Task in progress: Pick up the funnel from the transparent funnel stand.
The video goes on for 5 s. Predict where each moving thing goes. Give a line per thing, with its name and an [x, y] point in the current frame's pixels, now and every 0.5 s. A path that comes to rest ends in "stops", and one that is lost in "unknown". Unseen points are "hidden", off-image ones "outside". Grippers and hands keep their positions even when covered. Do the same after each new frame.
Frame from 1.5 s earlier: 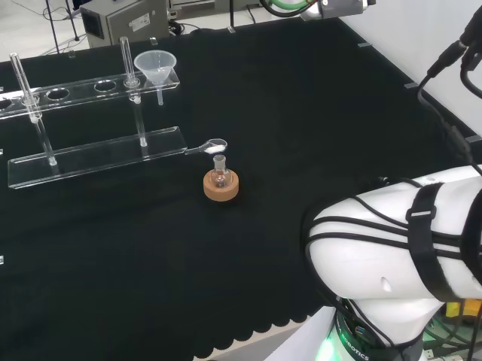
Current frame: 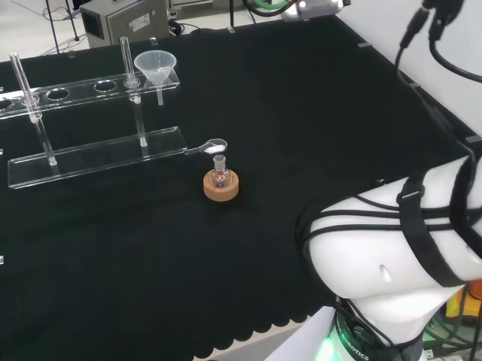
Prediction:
robot's hand: outside outside [188, 5] [169, 19] [158, 34] [153, 48] [149, 56] [149, 59] [149, 62] [148, 64] [148, 67]

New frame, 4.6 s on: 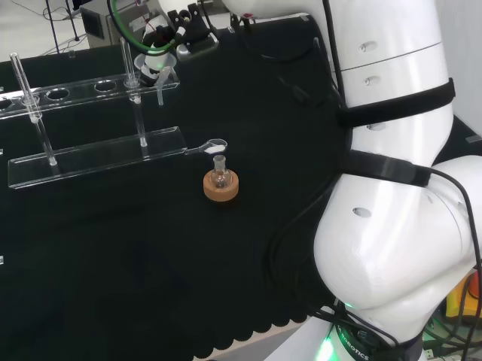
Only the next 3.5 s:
translucent plastic funnel: [157, 71] [157, 71] [157, 70] [152, 42] [157, 29] [175, 38] [196, 59] [209, 71]
robot's hand: [148, 65] [149, 66] [162, 65] [156, 42] [161, 17] [181, 28] [202, 49] [219, 73]

